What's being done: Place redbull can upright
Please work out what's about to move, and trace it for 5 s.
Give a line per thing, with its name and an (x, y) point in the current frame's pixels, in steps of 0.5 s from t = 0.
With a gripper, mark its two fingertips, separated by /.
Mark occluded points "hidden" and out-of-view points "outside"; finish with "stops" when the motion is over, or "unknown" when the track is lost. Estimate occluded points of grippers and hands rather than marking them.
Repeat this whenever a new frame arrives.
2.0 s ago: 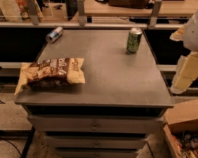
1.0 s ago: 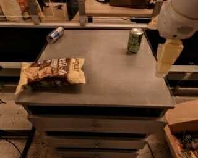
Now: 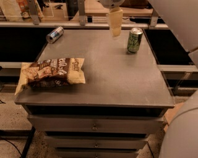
robot gripper with yellow fingers: (116, 38)/(98, 1) (113, 37)/(94, 1) (103, 33)/(82, 1) (97, 33)/(75, 1) (90, 32)/(68, 1) (84, 31)/(61, 2) (80, 31)/(57, 2) (79, 31)/(51, 3) (78, 30)/(47, 5) (77, 28)/(45, 7) (76, 27)/(44, 10)

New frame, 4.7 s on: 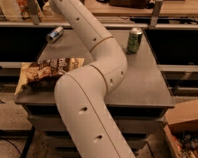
robot gripper with yellow fingers: (76, 28)/(44, 8) (77, 27)/(44, 10) (77, 25)/(43, 13) (78, 25)/(43, 15) (78, 24)/(44, 17) (79, 24)/(45, 20) (80, 24)/(46, 20) (81, 26)/(48, 20) (81, 28)/(49, 18) (80, 30)/(48, 17) (77, 32)/(46, 17)

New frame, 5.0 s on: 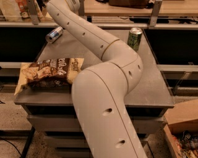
silver and blue Red Bull can: (54, 35) (54, 35) (54, 35) (54, 35) (54, 35) (54, 35) (54, 35) (54, 35) (53, 34) (51, 33) (51, 33)
robot gripper with yellow fingers: (77, 32)/(46, 17) (74, 33)/(43, 17) (71, 33)/(41, 17) (69, 33)/(38, 17) (68, 34)/(37, 17) (66, 36)/(35, 19) (64, 38)/(33, 22) (63, 39)/(33, 24) (60, 38)/(37, 27) (56, 36)/(42, 30) (55, 36)/(44, 31)

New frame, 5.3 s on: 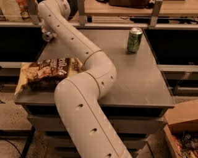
silver and blue Red Bull can: (51, 34) (52, 32) (54, 30) (57, 27) (61, 24) (64, 22) (67, 22) (68, 28) (69, 29) (69, 29) (69, 27)
robot gripper with yellow fingers: (55, 36)/(44, 31) (56, 35)/(46, 30) (58, 33)/(48, 27) (60, 29)/(51, 23) (64, 27)/(56, 20) (67, 25)/(60, 19) (70, 25)/(63, 19) (70, 32)/(65, 25) (71, 32)/(66, 25) (71, 32)/(66, 25) (71, 30)/(67, 23)

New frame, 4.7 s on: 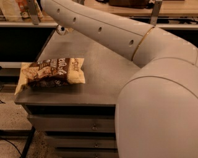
silver and blue Red Bull can: (69, 28) (69, 26) (72, 24) (75, 22) (77, 20) (79, 20) (81, 19) (85, 21) (87, 23) (87, 25) (85, 28)
robot gripper with yellow fingers: (71, 31)/(66, 24) (71, 30)/(67, 23) (73, 27)/(69, 20) (76, 25)/(73, 18) (79, 24)/(75, 17) (81, 24)/(77, 17) (83, 24)/(80, 16) (87, 25)/(84, 17) (89, 27)/(87, 19) (89, 29)/(87, 22) (86, 32)/(85, 24)

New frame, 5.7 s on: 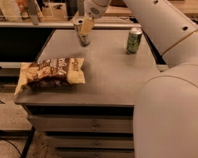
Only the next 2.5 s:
silver and blue Red Bull can: (81, 32) (80, 36) (80, 40) (79, 42) (81, 42) (82, 42)
robot gripper with yellow fingers: (82, 35)/(82, 27) (81, 39)/(81, 31) (80, 43)/(80, 35) (79, 45)/(79, 37) (80, 44)/(80, 36) (80, 49)/(82, 33)

